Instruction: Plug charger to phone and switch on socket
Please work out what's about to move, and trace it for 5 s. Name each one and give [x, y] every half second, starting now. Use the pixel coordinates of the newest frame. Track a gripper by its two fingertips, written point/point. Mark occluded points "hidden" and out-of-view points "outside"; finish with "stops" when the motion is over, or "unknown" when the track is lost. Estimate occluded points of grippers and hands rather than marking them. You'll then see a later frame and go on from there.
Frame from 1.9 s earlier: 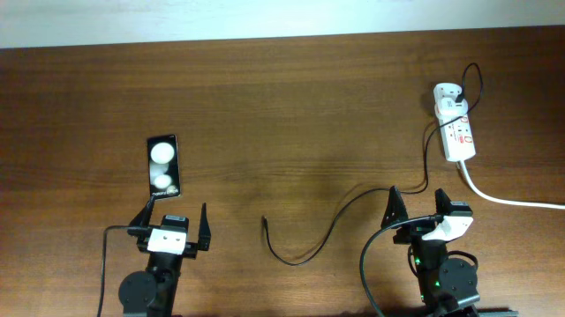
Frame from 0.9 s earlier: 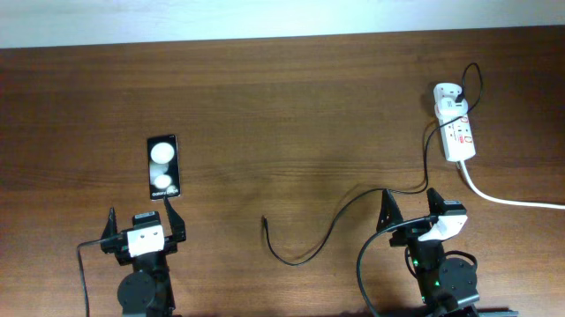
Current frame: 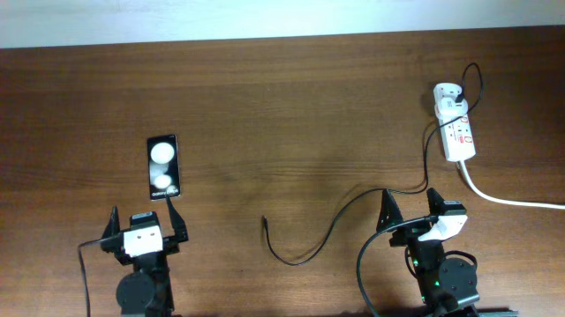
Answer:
robot's left gripper: [116, 208]/[166, 198] [104, 197]/[158, 188] [133, 148]/[180, 152] [148, 162]/[192, 159] [135, 182]/[176, 174] [146, 174]/[185, 170] [146, 170]/[184, 166] stops

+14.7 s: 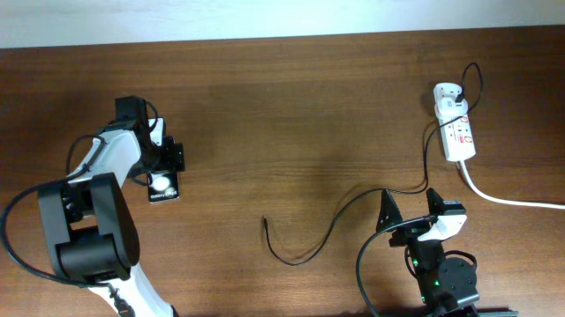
black smartphone: [162, 169] [162, 170] [163, 171] [164, 169] [169, 162] [189, 154] [215, 137] [225, 120] stops
robot's left gripper: [149, 172]/[182, 167] [151, 171]/[180, 168] [152, 171]/[180, 168] [152, 172]/[180, 169] [153, 161]/[180, 157] [176, 158]/[200, 152] [214, 141]/[226, 132] [224, 124]/[224, 107] [227, 126]/[222, 100] stops

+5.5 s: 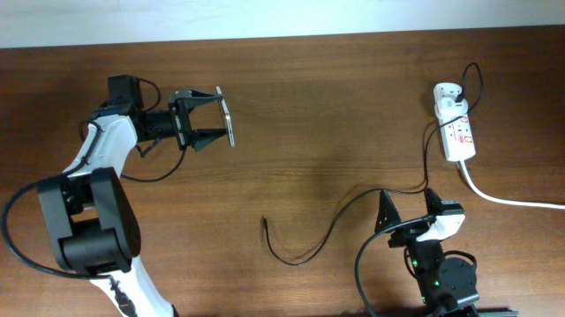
black smartphone: [225, 116] [226, 116] [232, 103] [239, 90] [252, 89] [274, 86] [300, 83] [320, 85] [326, 87] [323, 86] [329, 84]
robot's left gripper: [227, 127]/[221, 97] [226, 127]/[222, 98] [230, 106]/[228, 82] [235, 99]/[233, 74] [242, 93]/[243, 68] [266, 97]/[270, 71] [296, 97]/[300, 70] [320, 102]/[326, 75] [319, 101]/[324, 74] [320, 107]/[328, 69] [292, 93]/[295, 56]
robot's right gripper: [384, 192]/[426, 189] [345, 164]/[385, 156] [322, 166]/[354, 149] [313, 171]/[339, 147] [301, 147]/[326, 124] [286, 130]/[310, 103] [295, 114]/[327, 96] [301, 110]/[328, 97] [326, 98]/[326, 98] [321, 97]/[321, 97] [349, 91]/[349, 91]

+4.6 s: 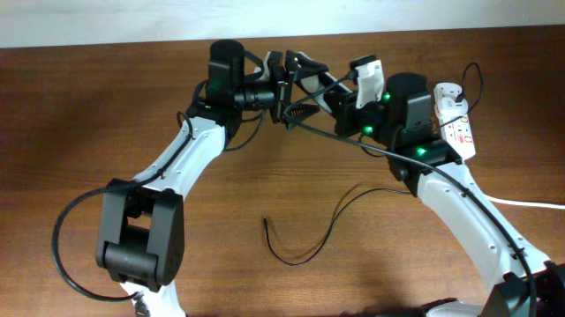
black smartphone: [323, 86] [330, 83] [325, 84] [312, 86] [312, 87] [312, 88] [311, 86] [266, 84] [211, 89] [193, 93] [190, 93]
robot's left gripper: [319, 106]/[327, 68] [291, 93]/[295, 57] [303, 91]/[310, 58] [305, 88]/[307, 51] [306, 80]/[306, 59] [309, 75]/[309, 68] [310, 72]/[310, 71] [251, 57]/[251, 56] [213, 70]/[213, 70] [189, 70]/[189, 70] [190, 70]/[189, 70]
robot's right gripper: [326, 95]/[327, 95] [346, 93]/[346, 93] [318, 89]/[318, 90] [314, 90]/[314, 90] [312, 91]/[312, 91] [313, 94]/[313, 94] [313, 79]/[313, 105] [309, 73]/[314, 109] [292, 150]/[321, 164] [274, 231]/[315, 220] [260, 240]/[298, 227]

